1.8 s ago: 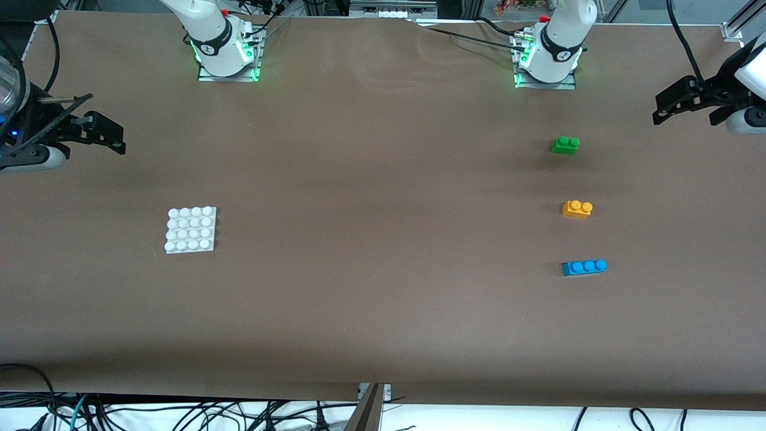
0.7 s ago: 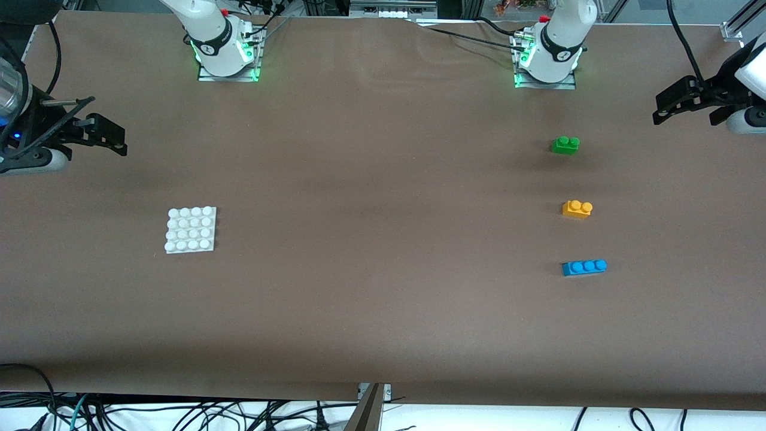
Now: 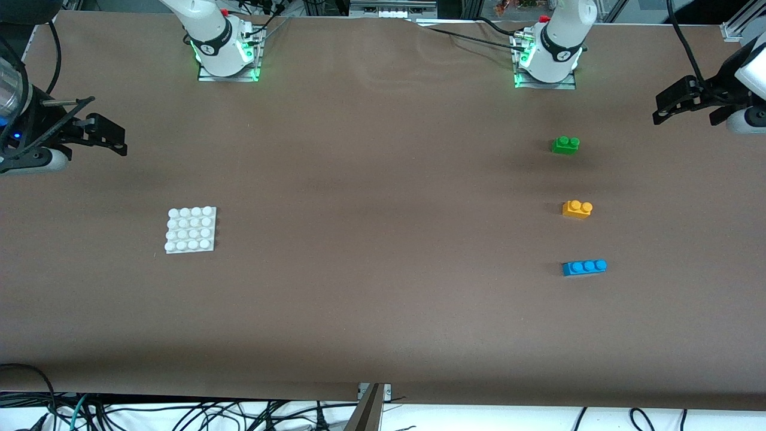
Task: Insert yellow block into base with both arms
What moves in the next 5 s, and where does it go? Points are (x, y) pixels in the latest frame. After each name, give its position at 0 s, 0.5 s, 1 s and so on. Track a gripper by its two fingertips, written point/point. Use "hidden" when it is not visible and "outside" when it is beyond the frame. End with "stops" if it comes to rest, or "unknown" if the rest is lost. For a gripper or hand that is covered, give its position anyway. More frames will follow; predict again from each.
robot's right gripper: (73, 155)/(123, 151) (71, 155)/(122, 151) (71, 155)/(122, 151) (72, 155)/(122, 151) (72, 155)/(122, 151) (73, 155)/(123, 151) (73, 155)/(123, 151) (72, 155)/(123, 151) (72, 155)/(122, 151) (80, 160)/(129, 156) (98, 180)/(141, 178)

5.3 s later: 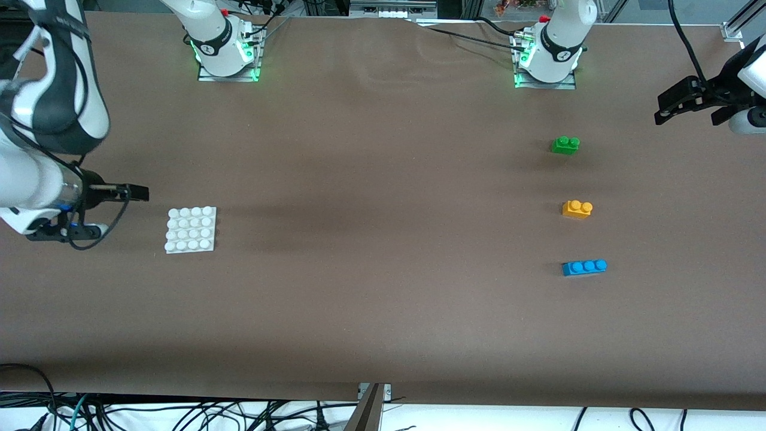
white studded base plate: (191, 230) (191, 230) (191, 230) (191, 230) (191, 230) (191, 230) (195, 230) (201, 230) (214, 230) (243, 229) (276, 225)
robot's left gripper: (659, 119)/(711, 119) (658, 119)/(711, 119) (659, 119)/(711, 119) (659, 119)/(711, 119) (657, 119)/(710, 119) (656, 119)/(709, 119) (658, 119)/(710, 119) (669, 120)/(722, 118) (677, 118)/(731, 116) stops
robot's right gripper: (106, 197)/(146, 196) (133, 218)/(169, 217) (155, 231)/(188, 232) (162, 230)/(194, 231) (167, 226)/(198, 226) (168, 226)/(199, 226) (169, 226)/(199, 226) (176, 226)/(208, 226) (193, 227)/(224, 226) (220, 224)/(251, 225) (253, 221)/(283, 222)

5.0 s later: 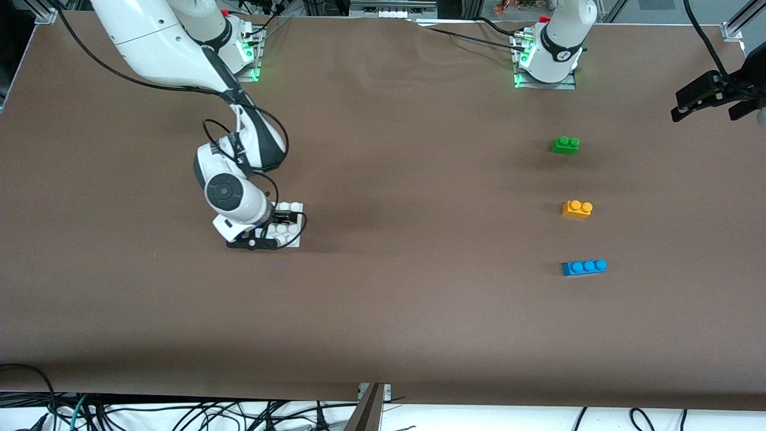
white studded base plate: (278, 225) (315, 221) (345, 221) (351, 221) (349, 222) (344, 223) (340, 224) stops
robot's right gripper: (255, 221)/(286, 222) (300, 214)/(330, 216) (330, 209)/(360, 209) (335, 208)/(365, 208) (316, 215)/(347, 216) (302, 224)/(334, 224) (300, 224)/(312, 225) (298, 225)/(306, 225) (290, 227)/(294, 227) (293, 225)/(297, 226) (294, 219)/(298, 219)

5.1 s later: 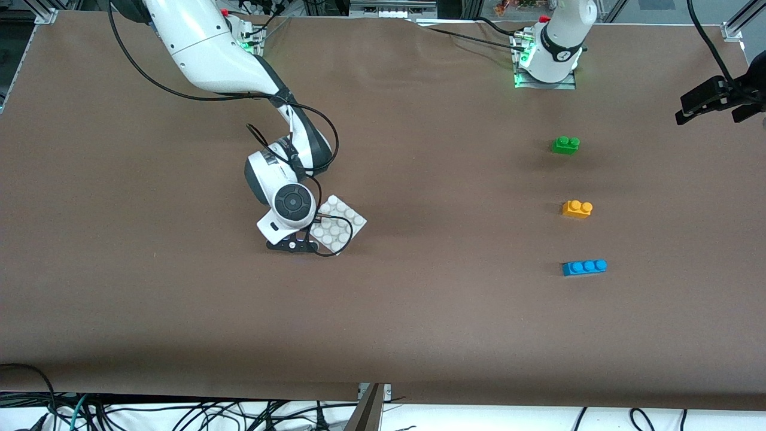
white studded base plate: (336, 225) (338, 225) (341, 225) (349, 223) (359, 221) (364, 220) stops
robot's right gripper: (294, 219)/(299, 219) (300, 224)/(305, 224) (304, 228)/(309, 228) (315, 231)/(319, 232) (329, 232)/(334, 233) (332, 235)/(337, 236) (341, 234)/(347, 235) (341, 234)/(347, 235) (337, 234)/(342, 234) (329, 217)/(335, 217) (334, 210)/(339, 211)

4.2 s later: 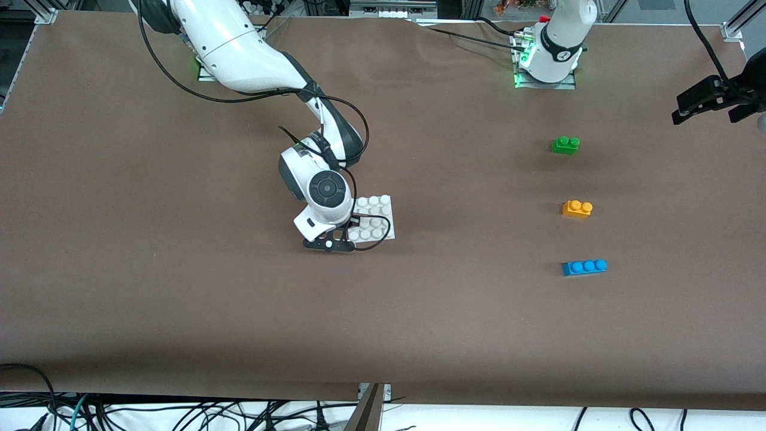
robot's left gripper: (676, 119)/(729, 116) (679, 119)/(732, 116) (679, 119)/(732, 116) (679, 119)/(732, 116) (679, 119)/(732, 116) (679, 119)/(731, 116) (677, 119)/(730, 116) (650, 118)/(701, 118) (617, 157)/(661, 157) (586, 182)/(624, 182) (570, 187)/(604, 188)
robot's right gripper: (333, 226)/(338, 226) (333, 213)/(338, 214) (334, 206)/(339, 206) (336, 203)/(341, 203) (341, 204)/(347, 204) (343, 205)/(349, 205) (324, 211)/(343, 210) (256, 235)/(295, 233) (160, 230)/(203, 236) (83, 201)/(130, 204) (54, 184)/(102, 187)

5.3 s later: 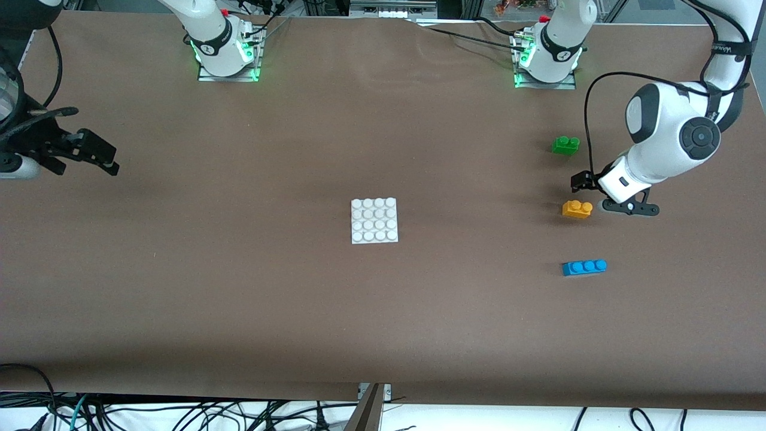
yellow block: (577, 210) (577, 210) (577, 210) (577, 210) (577, 210) (577, 210) (577, 210) (578, 211) (569, 212) (549, 211) (486, 205)
robot's left gripper: (575, 190)/(608, 194) (568, 201)/(599, 205) (563, 201)/(593, 205) (563, 202)/(593, 206) (565, 205)/(595, 208) (567, 205)/(593, 208) (568, 206)/(590, 208) (569, 206)/(590, 208) (574, 210)/(596, 212) (540, 204)/(563, 207) (471, 197)/(494, 198)

